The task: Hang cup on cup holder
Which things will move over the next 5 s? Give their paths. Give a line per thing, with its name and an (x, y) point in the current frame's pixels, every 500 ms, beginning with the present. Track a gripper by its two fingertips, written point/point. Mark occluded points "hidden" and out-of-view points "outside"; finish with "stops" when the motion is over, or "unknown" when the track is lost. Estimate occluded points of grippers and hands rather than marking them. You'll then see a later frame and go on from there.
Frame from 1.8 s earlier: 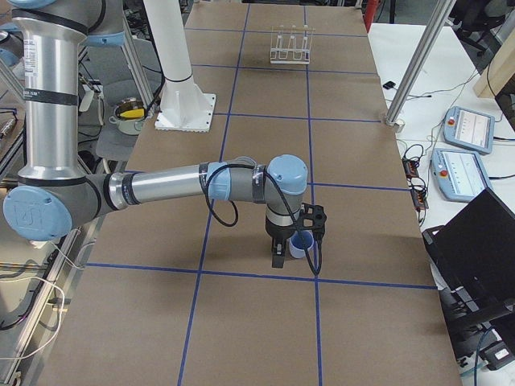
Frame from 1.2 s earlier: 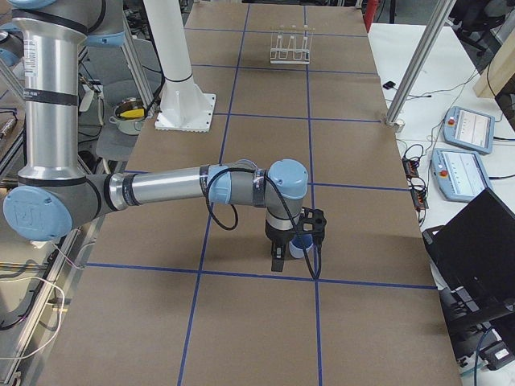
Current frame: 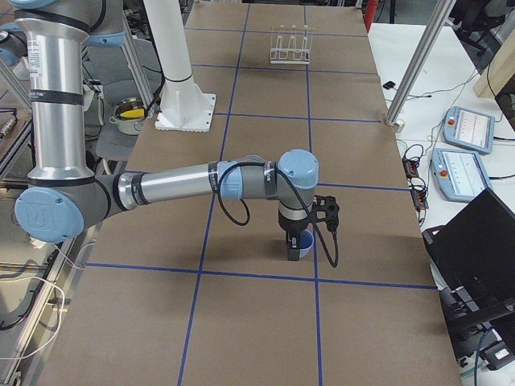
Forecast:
robot's left gripper: outside outside outside/(296, 1) outside/(297, 0) outside/(298, 0) outside/(298, 1) outside/(298, 1) outside/(298, 1) outside/(298, 1) outside outside
robot's right gripper: (291, 229)/(292, 257) (296, 230)/(300, 258) (309, 230)/(313, 257) (304, 236)/(308, 262) (300, 236)/(304, 261) (298, 238)/(302, 263) (297, 240)/(300, 262) (297, 246)/(297, 249) (303, 222)/(303, 223) (308, 169)/(308, 170) (306, 131)/(306, 132)

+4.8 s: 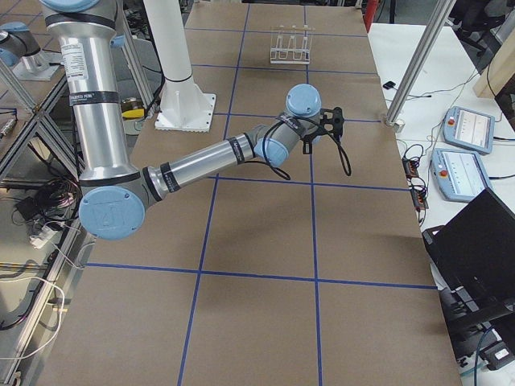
light blue cup: hidden hidden (284, 76) (279, 66) (269, 46) (262, 35) (257, 29) stops
robot's left gripper: outside outside (315, 2)/outside (313, 14)/(317, 3) (300, 26)/(306, 6) (285, 34)/(292, 12) (276, 35)/(283, 11) (270, 37)/(279, 13) (267, 35)/(276, 11) (265, 36)/(274, 12) (263, 38)/(272, 15)
robot's right gripper: (308, 143)/(308, 144) (302, 117)/(302, 118) (291, 96)/(291, 98) (278, 74)/(278, 76) (268, 57)/(268, 59) (264, 43)/(264, 44) (256, 37)/(256, 38) stops

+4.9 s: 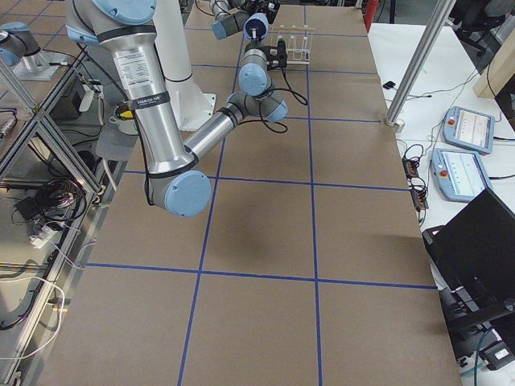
light blue cup: (257, 27) (257, 27) (258, 28) (258, 29) (258, 29) (262, 30) (272, 30) (281, 30) (294, 31) (313, 32) (325, 26)
robot's left gripper: (263, 38)/(272, 15) (262, 36)/(271, 13) (258, 39)/(267, 16) (256, 38)/(265, 14) (255, 37)/(265, 15) (256, 36)/(263, 20) (255, 34)/(262, 17) (271, 29)/(277, 13) (291, 34)/(294, 22) (311, 31)/(312, 28) (324, 19)/(325, 22)
robot's right gripper: (257, 37)/(258, 39) (259, 38)/(259, 39) (259, 38)/(259, 40) (259, 39)/(260, 40) (260, 39)/(260, 40) (262, 33)/(264, 46) (267, 33)/(269, 58) (290, 60)/(293, 87) (327, 101)/(337, 127) (352, 152)/(364, 176) (346, 196)/(359, 219)

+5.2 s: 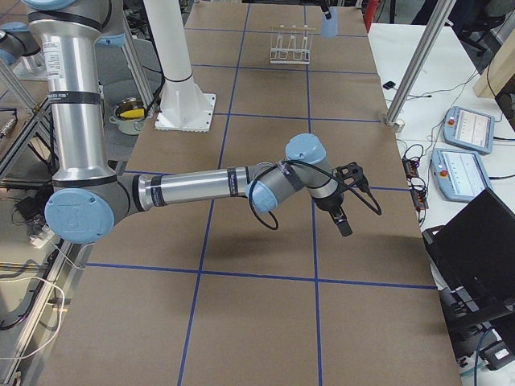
light blue cup: (329, 23) (329, 23) (326, 25) (318, 27) (316, 27) (313, 28) (310, 30) (306, 33) (305, 39) (303, 45) (302, 48)
robot's left gripper: (328, 15)/(328, 21) (333, 15)/(332, 22) (326, 19)/(325, 26) (319, 21)/(317, 26) (316, 20)/(314, 26) (314, 21)/(312, 27) (312, 22)/(310, 28) (308, 26)/(307, 31) (305, 28)/(303, 33) (303, 28)/(301, 33) (296, 22)/(293, 29)
robot's right gripper: (336, 210)/(348, 233) (317, 216)/(326, 241) (314, 216)/(321, 241) stops

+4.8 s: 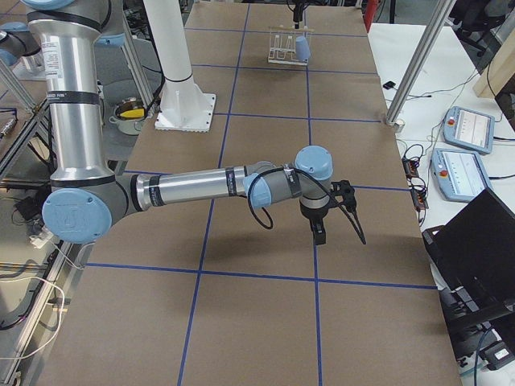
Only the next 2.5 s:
robot's left gripper: (298, 24)/(295, 31) (295, 20)/(292, 27) (295, 7)/(293, 15) outside/(295, 1) outside/(290, 2) outside/(289, 3)
robot's right gripper: (311, 216)/(318, 241) (310, 215)/(317, 240) (303, 217)/(307, 243) (299, 233)/(301, 259) (296, 237)/(296, 265) (294, 238)/(293, 266)

